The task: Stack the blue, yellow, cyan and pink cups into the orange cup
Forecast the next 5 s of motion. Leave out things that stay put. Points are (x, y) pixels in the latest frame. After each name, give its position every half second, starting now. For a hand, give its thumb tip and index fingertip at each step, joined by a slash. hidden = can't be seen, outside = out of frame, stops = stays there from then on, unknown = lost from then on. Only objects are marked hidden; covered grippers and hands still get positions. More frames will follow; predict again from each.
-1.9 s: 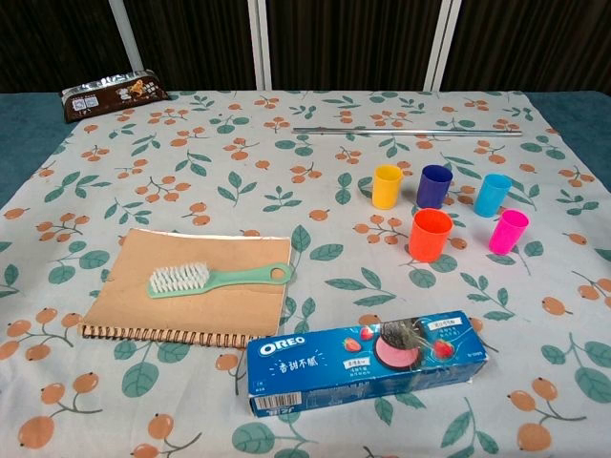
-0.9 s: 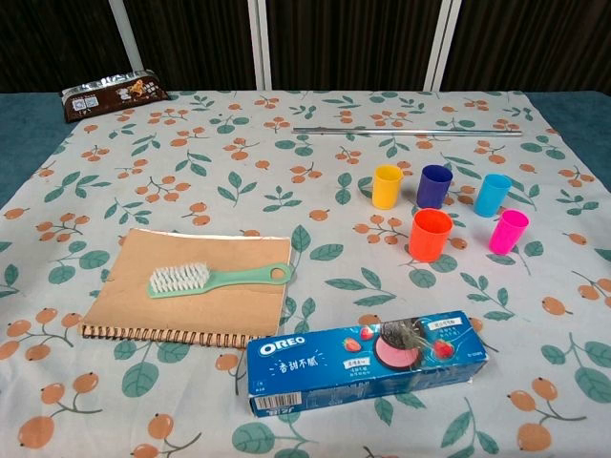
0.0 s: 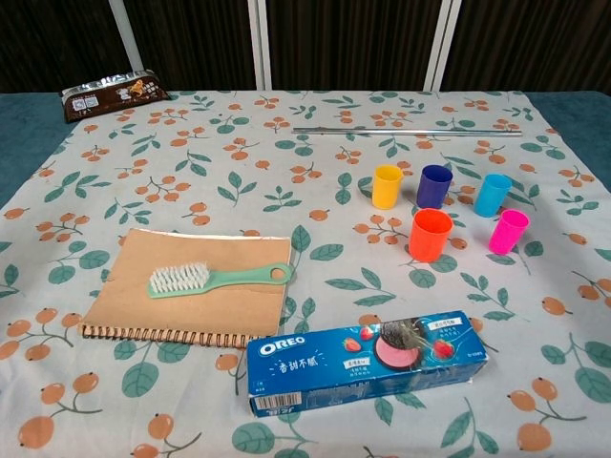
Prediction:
dark blue cup: (433, 187) (433, 187) (433, 187) (433, 187) (433, 187) (433, 186) (430, 179) (429, 170) (432, 194) (432, 208) (425, 226)
robot hand: outside (501, 118)/(478, 67) (463, 168)/(446, 126) (453, 181)/(437, 143) (446, 189)/(431, 157) (440, 187)/(429, 163) (436, 180)/(427, 156) (437, 171)/(423, 147) (442, 196)/(424, 169) (443, 212)/(423, 183) (445, 221)/(410, 166)

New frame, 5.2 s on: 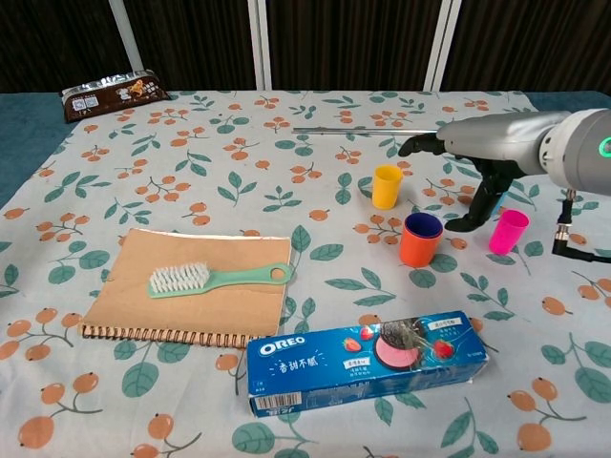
yellow cup: (387, 187) (387, 187) (387, 187) (387, 187) (387, 187) (384, 180) (401, 161) (444, 177) (448, 197) (431, 205) (427, 219)
robot hand: (448, 225)/(401, 153) (421, 176)/(394, 121) (397, 178)/(385, 144) (387, 184)/(378, 159) (390, 188)/(382, 166) (388, 181)/(381, 158) (408, 162)/(397, 135) (456, 179)/(439, 149) (461, 200)/(443, 170) (442, 208)/(425, 178) (445, 207)/(419, 161)

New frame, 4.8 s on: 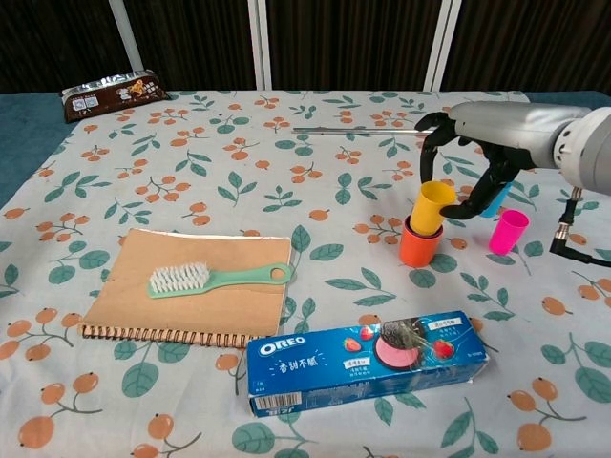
yellow cup: (432, 208) (421, 236) stops
cyan cup: (492, 196) (492, 196) (492, 196) (492, 196) (492, 196) (492, 196) (492, 196) (491, 194) (487, 184) (473, 171) (448, 183)
robot hand: (444, 211)/(426, 182) (448, 202)/(408, 130) (498, 133)/(476, 90) (506, 168)/(481, 129) (508, 193)/(482, 156) (507, 194)/(488, 165) (503, 196)/(488, 173) (499, 196)/(487, 173) (493, 186)/(483, 164) (481, 171)/(469, 148) (457, 185)/(442, 160)

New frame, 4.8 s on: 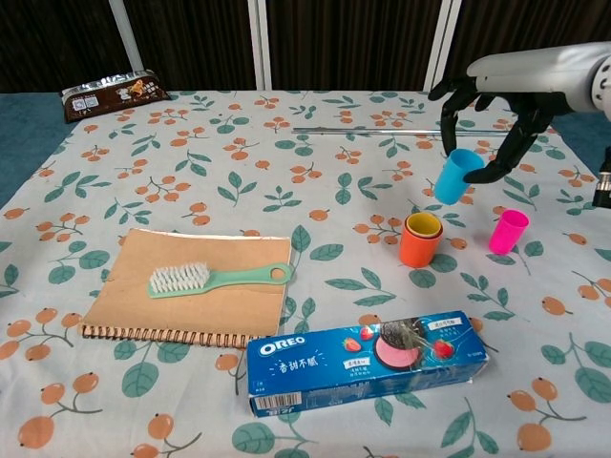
cyan cup: (457, 177) (435, 193) (434, 206) (425, 229) (422, 235) stops
robot hand: (467, 177)/(451, 153) (443, 196)/(428, 171) (443, 209)/(428, 184) (445, 216)/(406, 158) (470, 219)/(431, 164) (501, 220)/(470, 181) (512, 232)/(488, 203) (515, 232)/(495, 210) (517, 233)/(500, 215) (517, 233)/(502, 215) (511, 223)/(497, 205)

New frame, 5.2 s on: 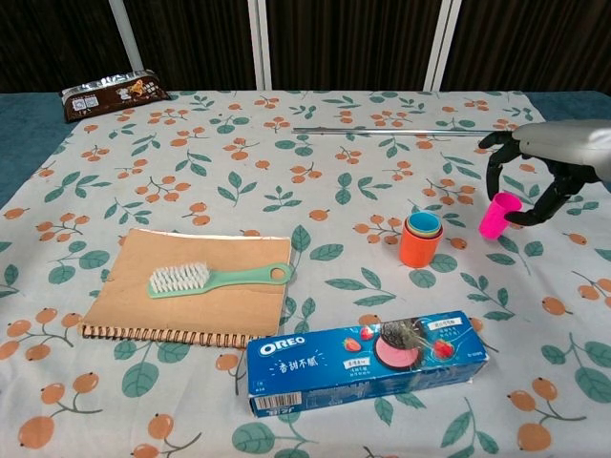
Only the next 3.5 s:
pink cup: (499, 216) (465, 179) (444, 190) (436, 198) (429, 217) (422, 233) stops
robot hand: (508, 217)/(494, 198) (475, 178)/(458, 159) (454, 189)/(436, 170) (446, 197)/(428, 178) (446, 206)/(417, 170) (448, 188)/(408, 134) outside outside

